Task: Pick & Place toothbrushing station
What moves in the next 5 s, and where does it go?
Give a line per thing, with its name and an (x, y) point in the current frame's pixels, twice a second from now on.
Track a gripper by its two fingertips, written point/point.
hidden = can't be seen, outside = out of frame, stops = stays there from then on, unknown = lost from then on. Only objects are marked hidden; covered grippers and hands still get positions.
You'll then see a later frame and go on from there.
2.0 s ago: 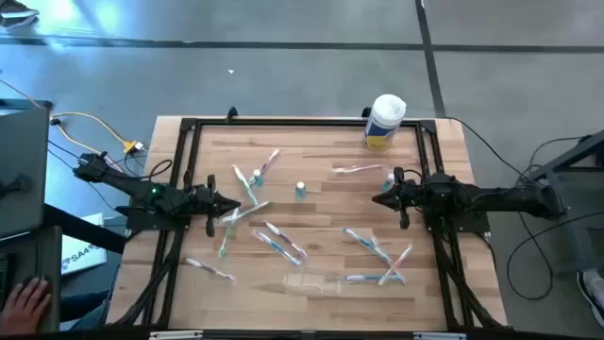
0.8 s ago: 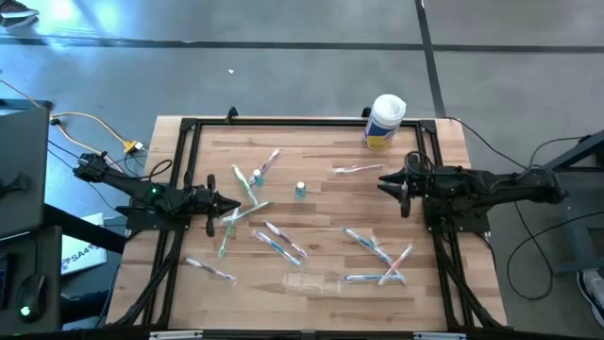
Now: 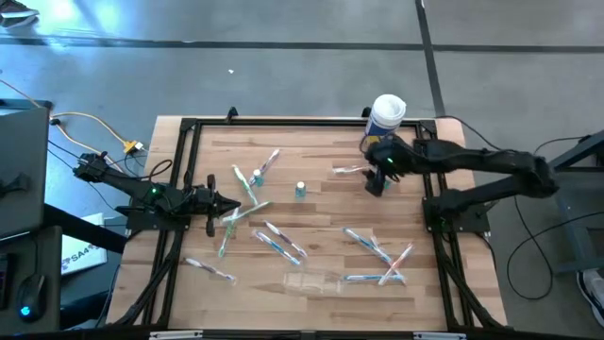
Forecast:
wrapped pink toothbrush: (359, 169) (359, 169) (359, 169) (359, 170) (360, 175) hidden (353, 174) (343, 237) (324, 263) (326, 264) (330, 266)
small teal mouthwash bottle: (388, 182) (388, 182) (388, 182) (388, 182) (383, 188) (378, 189) stops
robot's left gripper: (241, 205)/(241, 205) (241, 205)/(241, 205) (241, 205)/(241, 205) (241, 205)/(241, 205) (241, 205)/(241, 205) (241, 205)/(241, 205) (241, 205)/(241, 205) (241, 210)/(241, 210) (240, 215)/(240, 216) (239, 223)/(238, 223) (238, 225)/(238, 225)
robot's right gripper: (360, 171)/(366, 159) (350, 172)/(353, 159) (350, 174)/(352, 161) (352, 179)/(353, 169) (355, 175)/(355, 174) (352, 162)/(352, 161) (342, 177)/(342, 176) (334, 248)/(334, 247) (322, 266)/(322, 265) (325, 264)/(325, 264) (332, 266)/(332, 265)

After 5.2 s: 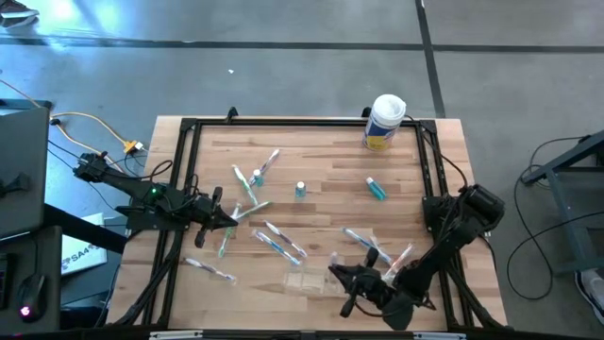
robot's right gripper: (330, 265)/(330, 265) (329, 265)/(329, 265) (325, 267)/(325, 267) (321, 269)/(321, 268) (319, 274)/(323, 265) (318, 276)/(324, 263) (320, 277)/(325, 264) (321, 277)/(326, 264) (338, 272)/(343, 258) (339, 227)/(346, 217) (349, 205)/(353, 197)

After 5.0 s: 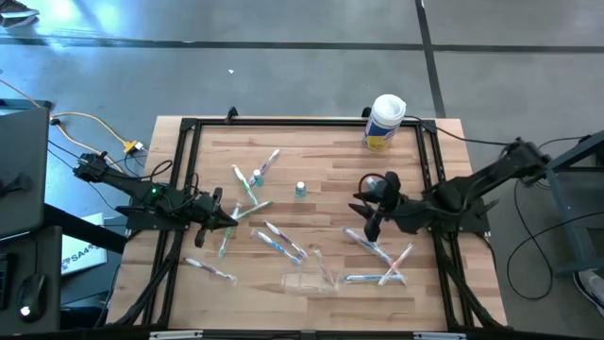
robot's right gripper: (349, 205)/(353, 197) (363, 195)/(373, 183) (371, 183)/(385, 173) (372, 180)/(386, 172) (373, 185)/(386, 176) (371, 188)/(383, 179) (368, 192)/(379, 183) (370, 192)/(375, 188) stops

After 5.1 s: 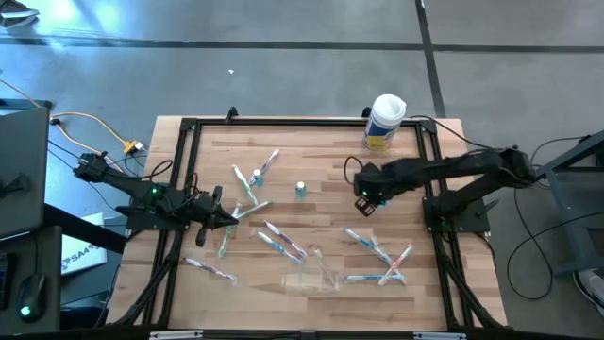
small teal mouthwash bottle: (377, 195) (353, 206) (343, 213) (324, 228) (305, 235) (291, 241) stops
wrapped purple toothbrush: (286, 240) (286, 240) (286, 240) (286, 240) (292, 231) (297, 225) stops
wrapped blue toothbrush: (277, 247) (277, 247) (277, 247) (277, 247) (268, 242) (260, 237) stops
robot's left gripper: (238, 223)/(238, 224) (236, 223)/(236, 223) (236, 215)/(230, 226) (239, 209)/(231, 228) (283, 231)/(277, 251) (274, 227)/(269, 247) (273, 227)/(266, 246) (281, 226)/(271, 241) (286, 229)/(276, 243) (288, 233)/(278, 247) (289, 235)/(278, 248)
robot's right gripper: (369, 196)/(373, 191) (349, 210)/(351, 205) (340, 219)/(341, 213) (328, 227)/(328, 226) (314, 227)/(314, 227) (321, 248)/(321, 247) (330, 267)/(328, 262) (344, 290)/(339, 283) stops

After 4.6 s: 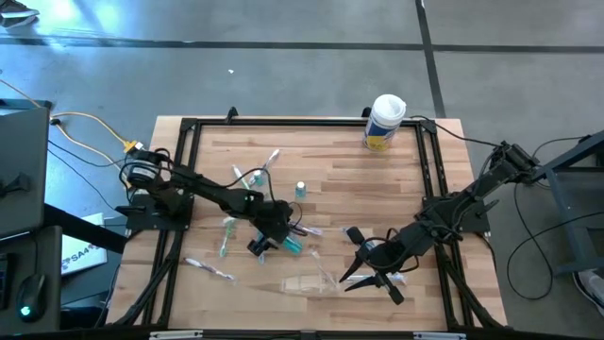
small teal mouthwash bottle: (291, 242) (290, 243) (291, 244) (285, 238) (277, 231) (271, 231) (277, 243) (289, 245) (301, 235) (307, 228) (310, 227)
robot's left gripper: (288, 235)/(277, 248) (289, 235)/(278, 248) (286, 236)/(281, 242) (282, 234)/(279, 239) (267, 220)/(265, 225) (264, 220)/(261, 224) (271, 232)/(268, 236) (288, 238)/(285, 240) (299, 219)/(296, 221) (304, 214)/(301, 216) (307, 211)/(303, 213)
robot's right gripper: (344, 290)/(340, 283) (340, 290)/(336, 283) (340, 291)/(336, 284) (340, 291)/(336, 284) (340, 291)/(336, 284) (334, 280)/(331, 273) (321, 252)/(319, 240) (315, 249)/(312, 229) (309, 244)/(308, 224) (309, 238)/(310, 217) (310, 231)/(310, 221)

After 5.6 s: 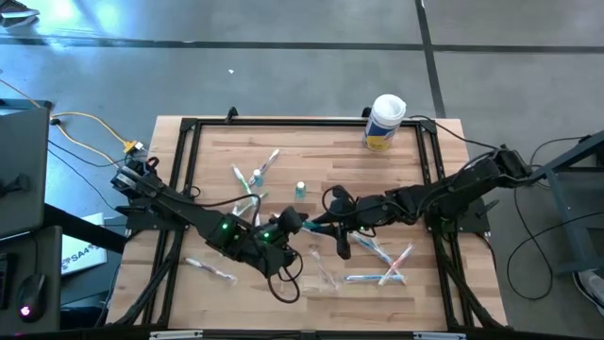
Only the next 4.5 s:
small teal mouthwash bottle: (312, 225) (313, 224) (321, 218) (321, 218) (321, 218) (321, 218) (320, 218) (320, 218) (314, 223) (303, 251)
robot's left gripper: (309, 213)/(304, 218) (302, 209)/(296, 220) (290, 207)/(290, 238) (303, 202)/(304, 232) (312, 195)/(312, 224) (315, 203)/(315, 221) (315, 208)/(315, 216) (315, 209)/(315, 216) (310, 214)/(310, 222) (290, 253)/(289, 261)
robot's right gripper: (310, 230)/(310, 226) (313, 226)/(314, 221) (319, 219)/(320, 215) (319, 220)/(320, 215) (319, 220)/(320, 215) (319, 220)/(320, 216) (319, 220)/(320, 215) (317, 227)/(320, 214) (327, 223)/(336, 203) (333, 226)/(343, 206)

